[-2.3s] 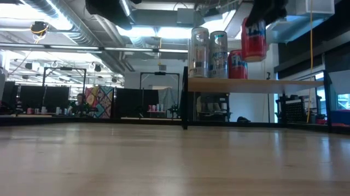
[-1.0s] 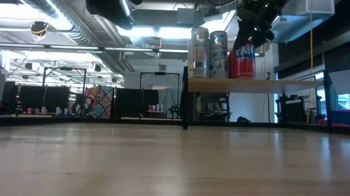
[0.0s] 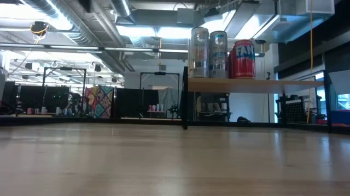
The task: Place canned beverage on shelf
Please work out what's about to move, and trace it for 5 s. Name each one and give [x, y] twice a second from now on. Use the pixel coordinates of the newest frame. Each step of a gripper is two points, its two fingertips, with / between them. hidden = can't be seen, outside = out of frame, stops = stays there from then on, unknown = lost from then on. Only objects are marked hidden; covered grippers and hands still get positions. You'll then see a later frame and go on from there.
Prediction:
pink and white Spindrift can: [1, 93] [1, 93] [1, 93] [1, 93] [1, 93] [0, 93] [0, 93] [1, 91] [5, 81] [66, 77] [126, 74]
robot's left gripper: [93, 14]/outside [39, 28]/[19, 7] [15, 54]/outside [5, 68]/outside outside outside outside outside [6, 74]/outside [71, 41]/[53, 26] [130, 55]/[127, 39]
robot's right gripper: outside outside outside/[251, 12] outside/[244, 11] outside/[241, 9] outside/[239, 11] outside/[242, 12] outside/[242, 11] outside/[245, 7] outside outside

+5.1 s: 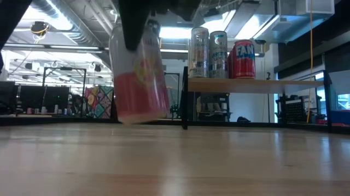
pink and white Spindrift can: [138, 73] [141, 87] [145, 91] [144, 91] [144, 91] [143, 91] [138, 91] [135, 90] [133, 89] [135, 90] [139, 79]
robot's left gripper: [132, 63]/[129, 48] [142, 76]/[141, 59] [149, 77]/[150, 56] [142, 17]/outside [89, 33]/[68, 10] [103, 59]/[92, 27] [115, 93]/[109, 77] [110, 97]/[106, 86] [83, 81]/[66, 66] [76, 76]/[56, 62] [75, 77]/[51, 64]
robot's right gripper: outside outside outside outside [262, 11]/[253, 32] [183, 45]/[189, 67] [167, 70]/[183, 83] [164, 52]/[177, 76] [141, 6]/[157, 49] [118, 31]/[140, 65] [122, 71]/[143, 91]

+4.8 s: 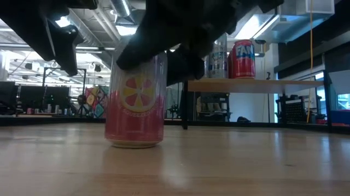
pink and white Spindrift can: [137, 91] [142, 60] [209, 8] [265, 5] [272, 22] [267, 41] [263, 60] [261, 65] stops
robot's left gripper: [74, 77]/[52, 63] [71, 69]/[45, 53] [76, 34]/[51, 3] [106, 33]/[102, 11] [116, 42]/[123, 24] [120, 48]/[123, 33] stops
robot's right gripper: [119, 59]/[142, 83] [128, 42]/[144, 64] outside/[204, 4] outside [271, 9]/[275, 15] [259, 29]/[265, 34] [256, 52]/[263, 58] [255, 61]/[262, 66] [253, 56]/[263, 64] [267, 20]/[273, 31] outside/[262, 11]

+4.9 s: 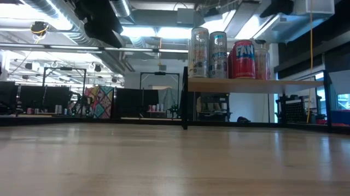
pink and white Spindrift can: hidden hidden hidden hidden hidden hidden hidden hidden hidden [309, 32] [279, 45]
robot's left gripper: [121, 48]/[122, 34] [122, 47]/[124, 35] [130, 33]/[131, 15] [144, 17]/outside [145, 26]/outside [145, 27]/outside [145, 27]/outside [145, 27]/outside [138, 4]/outside outside [123, 4]/outside
robot's right gripper: outside/[265, 14] outside outside outside outside outside outside outside outside [334, 4]/[312, 18] [292, 29]/[279, 34]

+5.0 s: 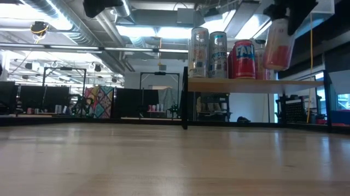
pink and white Spindrift can: [279, 45] [279, 49] [275, 53] [276, 87] [273, 78] [269, 70] [275, 101] stops
robot's left gripper: [123, 4]/outside [125, 10]/outside [125, 9]/outside [125, 9]/outside [129, 17]/outside [140, 31]/[144, 6] [145, 29]/[150, 3] [145, 30]/[150, 4] [167, 63]/[178, 41] [203, 96]/[222, 79] [228, 103]/[251, 90]
robot's right gripper: [292, 29]/[279, 34] [289, 36]/[280, 40] [288, 28]/[271, 39] [289, 71]/[266, 78] [278, 84]/[255, 88] [283, 45]/[260, 58] [290, 82]/[265, 87] [291, 90]/[262, 94] [321, 33]/[294, 51] [331, 64]/[313, 81] [293, 79]/[291, 88]

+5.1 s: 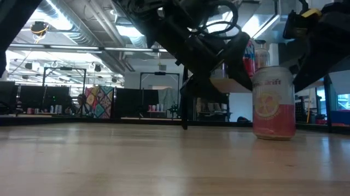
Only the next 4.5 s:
pink and white Spindrift can: [274, 103] [284, 102] [285, 102] [286, 102] [285, 74] [283, 43] [278, 42] [270, 55] [267, 60] [268, 60]
robot's left gripper: [229, 102]/[253, 89] [238, 101]/[265, 84] [221, 90]/[246, 71] [218, 88]/[243, 67] [204, 75]/[226, 54] [160, 15]/outside [150, 9]/outside [150, 11]/outside [150, 11]/outside [150, 8]/outside
robot's right gripper: [294, 81]/[291, 90] [308, 88]/[300, 91] [318, 44]/[291, 62] [293, 69]/[274, 77] [290, 73]/[276, 77] [279, 14]/[276, 23] [280, 30]/[285, 33] [265, 48]/[271, 52] [263, 47]/[271, 52] outside/[261, 11]

